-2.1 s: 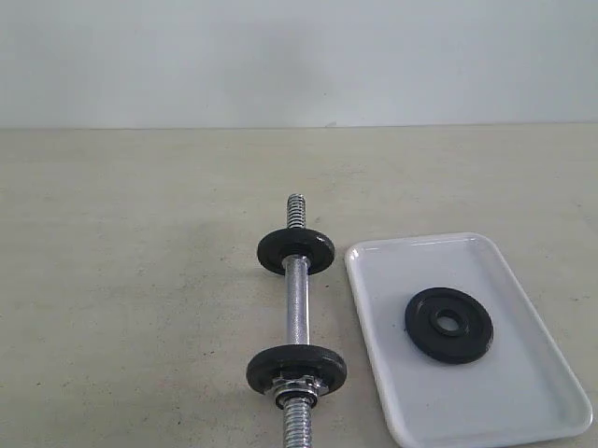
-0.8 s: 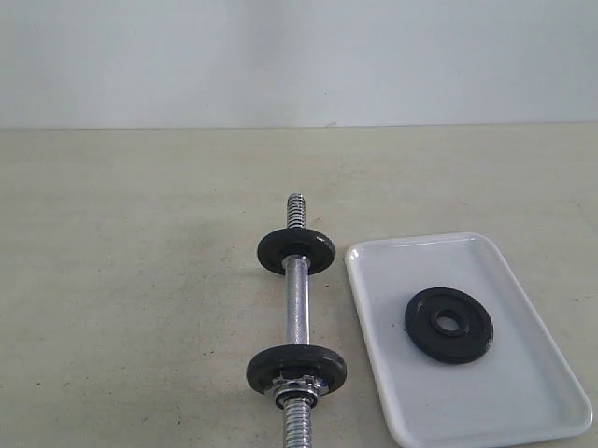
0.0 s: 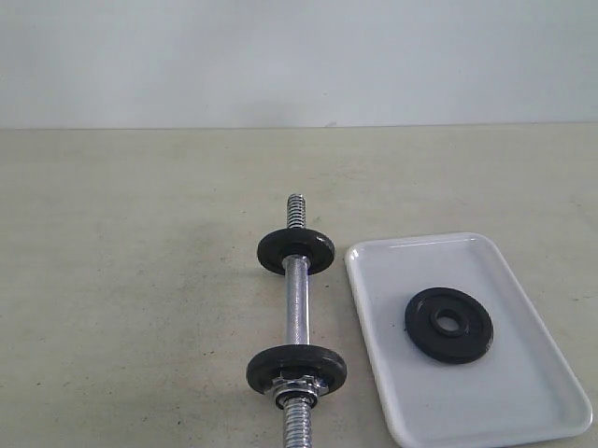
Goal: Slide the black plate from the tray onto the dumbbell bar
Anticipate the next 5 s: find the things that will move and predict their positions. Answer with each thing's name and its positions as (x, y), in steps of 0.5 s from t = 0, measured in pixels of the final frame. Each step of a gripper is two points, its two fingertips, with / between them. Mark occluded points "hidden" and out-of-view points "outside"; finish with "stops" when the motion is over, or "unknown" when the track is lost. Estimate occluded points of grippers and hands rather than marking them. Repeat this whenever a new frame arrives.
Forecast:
chrome dumbbell bar with plates: (297, 315) (297, 315) (297, 315) (297, 315) (297, 315) (297, 315) (297, 315) (297, 315) (297, 315) (290, 315) (279, 315)
robot's left gripper: outside outside outside (71, 185)/(73, 184) (213, 283)/(217, 283) (293, 271)/(296, 271) (290, 271)/(312, 276) (270, 300)/(325, 300) (271, 317)/(326, 315) (292, 308)/(319, 306) (286, 321)/(322, 321)
robot's right gripper: outside outside outside (594, 180)/(594, 180) (575, 233)/(576, 232) (574, 247)/(574, 247) (574, 247)/(574, 247) (574, 247)/(574, 247) (573, 246)/(573, 245) (570, 240)/(571, 240) (570, 240)/(570, 240)

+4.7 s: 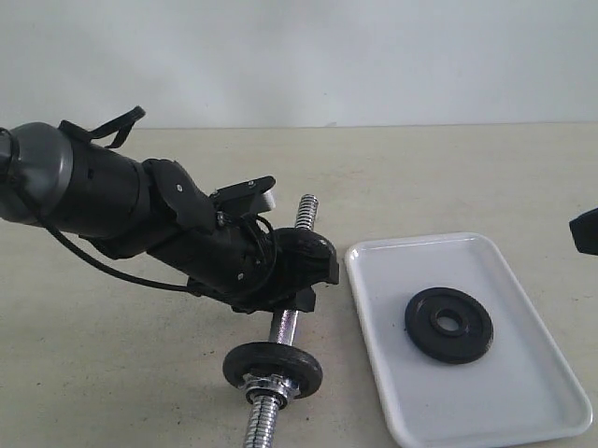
chrome dumbbell bar with plates: (285, 315) (275, 315) (270, 316) (247, 317) (225, 318) (211, 318) (211, 318) (213, 315) (225, 304) (229, 299) (223, 302)
robot's left gripper: (293, 307)/(317, 305) (289, 319)/(321, 319) (290, 321)/(311, 323) (263, 329)/(279, 342) (229, 326)/(243, 341) (224, 327)/(241, 345) (200, 328)/(230, 360) (206, 340)/(220, 354) (237, 316)/(251, 329) (237, 306)/(253, 319) (232, 303)/(248, 315)
robot's right gripper: (570, 240)/(570, 240) (570, 239)/(570, 239) (570, 239)/(571, 238) (570, 239)/(571, 238) (570, 239)/(571, 238) (570, 239)/(571, 238) (570, 239)/(571, 238) (570, 238)/(570, 238) (570, 235)/(570, 235) (571, 229)/(572, 229) (572, 226)/(572, 225)

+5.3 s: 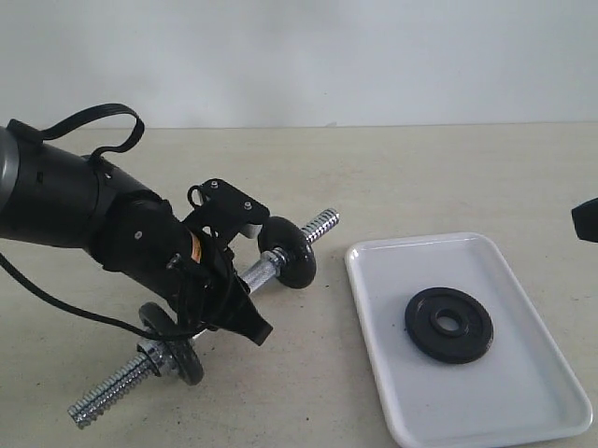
robot's left gripper: (231, 304)/(247, 317) (245, 265)/(270, 284) (245, 246)/(281, 270) (242, 276)/(275, 301) (246, 284)/(279, 309) (254, 272)/(287, 296) (251, 276)/(284, 301) (251, 279)/(269, 292) stops

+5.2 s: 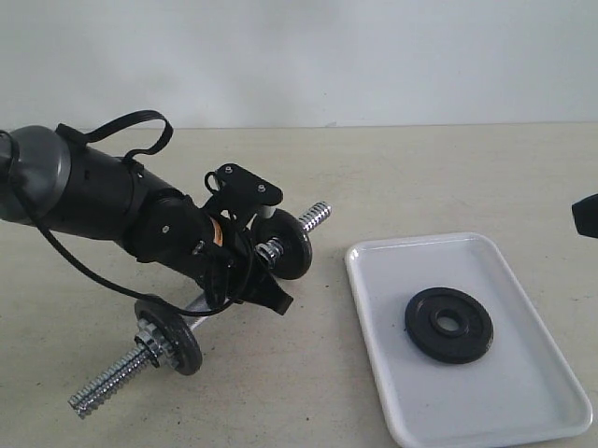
chrome dumbbell bar with plates: (217, 296) (217, 296) (218, 296) (205, 305) (206, 295) (207, 284) (207, 275) stops
robot's left gripper: (251, 282)/(267, 294) (252, 283)/(267, 294) (253, 281)/(269, 292) (242, 284)/(257, 295) (241, 281)/(256, 292) (239, 243)/(255, 254) stops
robot's right gripper: (572, 221)/(573, 220) (572, 220)/(573, 220) (572, 220)/(573, 220) (573, 218)/(573, 217) (574, 213)/(574, 213) (577, 202)/(577, 202) (566, 220)/(568, 220) (448, 303)/(503, 294) (397, 289)/(444, 262) (442, 312)/(502, 289) (417, 293)/(490, 281)

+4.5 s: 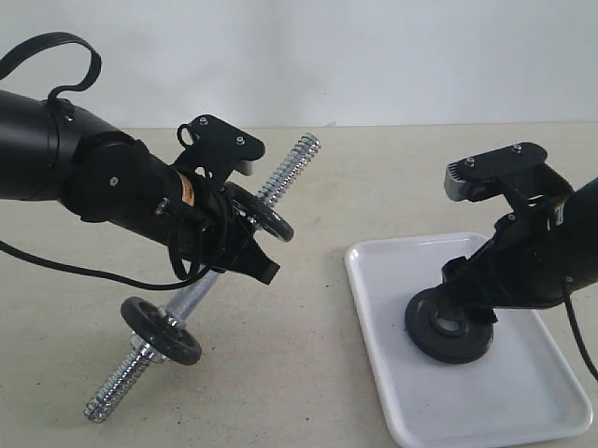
robot's right gripper: (442, 312)/(502, 289) (417, 293)/(490, 281) (414, 295)/(487, 283) (414, 299)/(487, 288) (435, 347)/(501, 314) (436, 358)/(496, 323) (417, 327)/(477, 297) (410, 320)/(476, 289) (407, 333)/(481, 297) (412, 350)/(483, 311) (412, 351)/(482, 312)

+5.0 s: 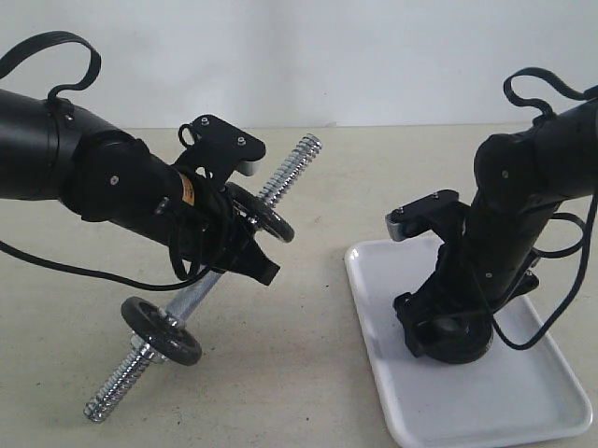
chrome dumbbell bar with plates: (207, 275) (207, 275) (207, 275) (199, 284) (185, 298) (182, 299) (178, 300) (178, 300) (178, 292) (181, 286) (184, 287)
black weight plate: (448, 325) (448, 325) (445, 321) (444, 314) (444, 303) (438, 277) (407, 237) (374, 220) (357, 207) (334, 191) (327, 185)
robot's left gripper: (238, 245)/(255, 256) (238, 245)/(255, 256) (238, 245)/(255, 256) (238, 246)/(254, 257) (225, 272)/(236, 290) (222, 276)/(232, 295) (219, 281)/(225, 302) (219, 281)/(225, 302) (218, 280)/(224, 301) (220, 264)/(226, 285) (223, 267)/(230, 288)
robot's right gripper: (412, 351)/(482, 312) (409, 347)/(482, 313) (405, 339)/(470, 312) (407, 339)/(468, 308) (405, 323)/(463, 285) (401, 300)/(456, 256) (368, 262)/(421, 216) (338, 245)/(387, 196) (320, 234)/(363, 179) (296, 227)/(333, 165) (299, 220)/(335, 154)

